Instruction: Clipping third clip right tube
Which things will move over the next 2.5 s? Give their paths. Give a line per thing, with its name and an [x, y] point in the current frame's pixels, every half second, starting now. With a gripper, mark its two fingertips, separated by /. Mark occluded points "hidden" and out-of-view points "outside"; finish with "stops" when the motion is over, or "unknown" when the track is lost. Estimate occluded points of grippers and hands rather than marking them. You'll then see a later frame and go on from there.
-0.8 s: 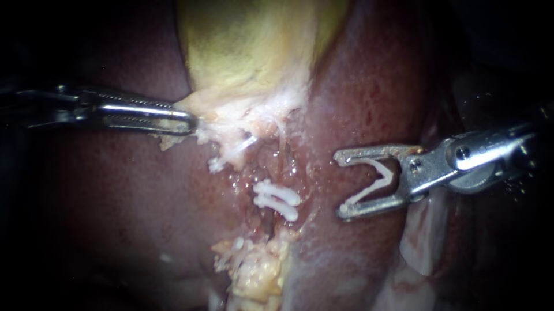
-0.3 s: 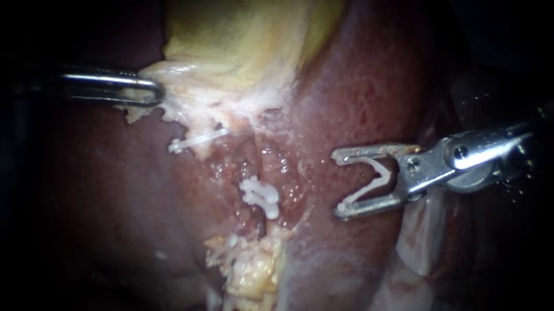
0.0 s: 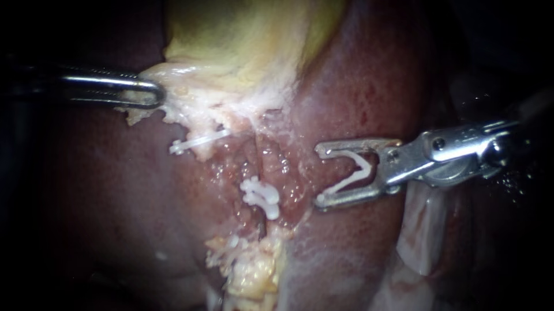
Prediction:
white surgical clip: [348, 174] [291, 162] [260, 151] [256, 151] [252, 150] [248, 149]
right gripper: [317, 149]/[317, 204] [264, 143]/[259, 188] [235, 136]/[227, 170] [229, 140]/[223, 166] [223, 143]/[220, 163] [217, 147]/[216, 159]

